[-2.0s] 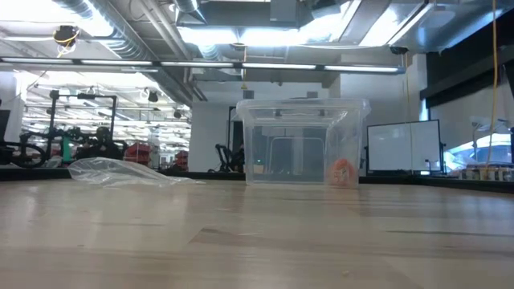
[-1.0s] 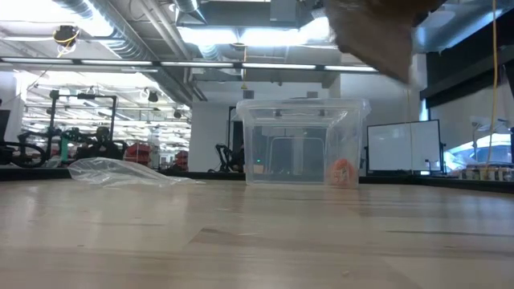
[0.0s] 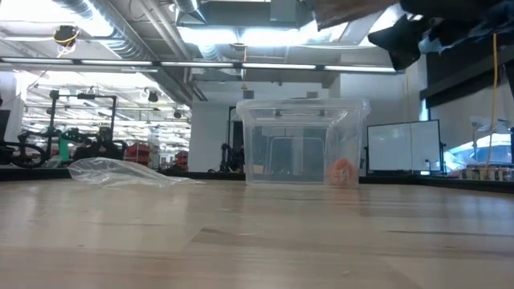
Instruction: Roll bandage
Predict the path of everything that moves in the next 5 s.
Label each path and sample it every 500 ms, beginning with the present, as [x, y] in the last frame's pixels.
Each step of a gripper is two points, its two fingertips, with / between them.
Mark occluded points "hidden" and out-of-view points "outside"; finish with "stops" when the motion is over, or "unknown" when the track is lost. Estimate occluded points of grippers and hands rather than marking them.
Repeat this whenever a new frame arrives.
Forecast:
brown elastic bandage: [349, 8] [336, 13] hidden hidden [353, 6] [353, 5] hidden hidden hidden hidden hidden
robot's right gripper: [400, 7]/[369, 38] [383, 9]/[359, 35] [381, 7]/[361, 30] [387, 2]/[364, 28] [371, 13]/[356, 35] [372, 3]/[356, 28] outside/[356, 25] [370, 8]/[369, 9] outside outside outside

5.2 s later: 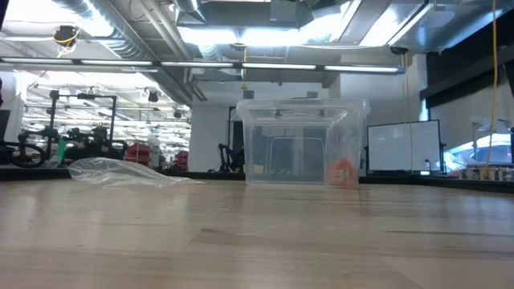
brown elastic bandage: hidden [398, 2] [392, 8] [385, 11] [385, 10] [385, 10] [384, 10] [381, 6] [385, 6] [386, 8] [387, 10]
robot's right gripper: outside outside outside/[355, 10] outside outside outside outside outside [357, 4]/[348, 9] outside/[342, 11] outside/[348, 10]

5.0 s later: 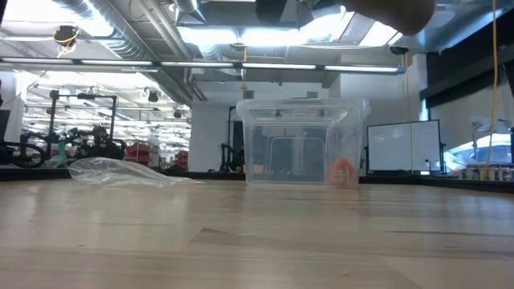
brown elastic bandage: [387, 10] [390, 10] [390, 9] [387, 13] [384, 15] [382, 17] [380, 22] [377, 34] [397, 72] [428, 140] [440, 181]
robot's left gripper: outside outside outside outside outside outside outside outside [317, 15]/[324, 15] [208, 135]/[210, 141] [161, 181]/[163, 188]
robot's right gripper: outside/[348, 10] outside/[353, 14] outside/[345, 3] outside outside outside [389, 22]/[365, 24] [374, 37]/[366, 37] [396, 54]/[390, 55] [434, 166]/[429, 164] [444, 184]/[431, 178]

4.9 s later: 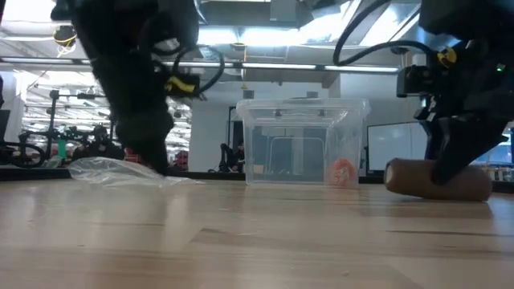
brown elastic bandage: [438, 181] [451, 181] [454, 183] stops
clear plastic zip bag: [125, 174] [151, 178] [157, 178] [157, 178] [179, 179] [190, 179] [190, 179] [189, 178] [188, 177] [206, 174] [207, 180]
robot's left gripper: [165, 169]/[168, 176] [206, 178]/[208, 177] [191, 103]/[193, 96] [118, 173]/[125, 172] [135, 178]/[141, 173] [121, 179]/[127, 173] [112, 176]/[123, 168] [125, 173]/[137, 163] [146, 194]/[159, 183] [163, 194]/[163, 194] [186, 149]/[186, 148]
robot's right gripper: [435, 182]/[427, 178] [447, 128]/[421, 131] [320, 88]/[316, 96] [279, 151]/[283, 151] [275, 181]/[282, 179] [276, 183]/[282, 180] [276, 184]/[282, 180] [262, 195]/[269, 189] [251, 189]/[259, 183] [258, 195]/[265, 187] [332, 138]/[323, 135]

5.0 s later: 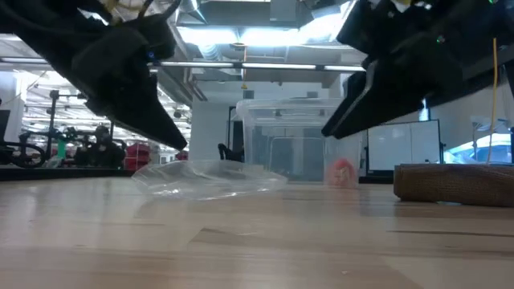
clear plastic zip bag: [207, 180] [207, 180] [204, 180] [203, 180] [202, 181] [202, 181] [203, 179] [204, 178] [209, 172] [231, 152] [279, 92]
robot's left gripper: [186, 149]/[186, 148] [183, 162]/[189, 158] [143, 176]/[157, 169] [142, 194]/[159, 183] [143, 194]/[161, 183] [146, 193]/[163, 181] [154, 190]/[168, 177] [165, 180]/[169, 176] [172, 171]/[172, 171] [193, 136]/[193, 136] [221, 64]/[221, 64]
robot's right gripper: [332, 138]/[323, 135] [297, 160]/[298, 157] [281, 177]/[284, 174] [274, 180]/[279, 177] [272, 194]/[278, 189] [272, 194]/[278, 189] [272, 194]/[278, 189] [273, 195]/[278, 190] [283, 179]/[286, 176] [309, 151]/[307, 152] [363, 114]/[349, 123]

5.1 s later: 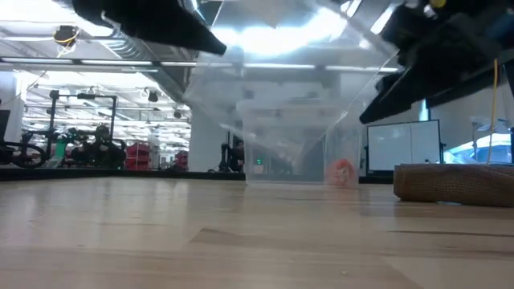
clear plastic zip bag: [289, 79] [300, 63] [294, 68] [289, 71] [284, 74] [283, 96] [278, 101] [279, 101] [279, 103] [288, 116] [300, 125]
robot's left gripper: [225, 52]/[225, 52] [234, 35]/[234, 35] [241, 47]/[241, 47] [242, 49]/[242, 49] [239, 34]/[240, 31] outside [346, 42]/[357, 33] [341, 64]/[351, 58] [344, 64]/[346, 63] [333, 69]/[335, 68] [286, 75]/[287, 74]
robot's right gripper: [376, 110]/[360, 121] [380, 92]/[363, 111] [386, 45]/[365, 67] [368, 49]/[359, 58] [360, 59]/[360, 59] [347, 67]/[347, 67] [346, 75]/[345, 75] [346, 75]/[346, 75] [346, 76]/[346, 76] [348, 81]/[347, 81] [354, 88]/[354, 88]

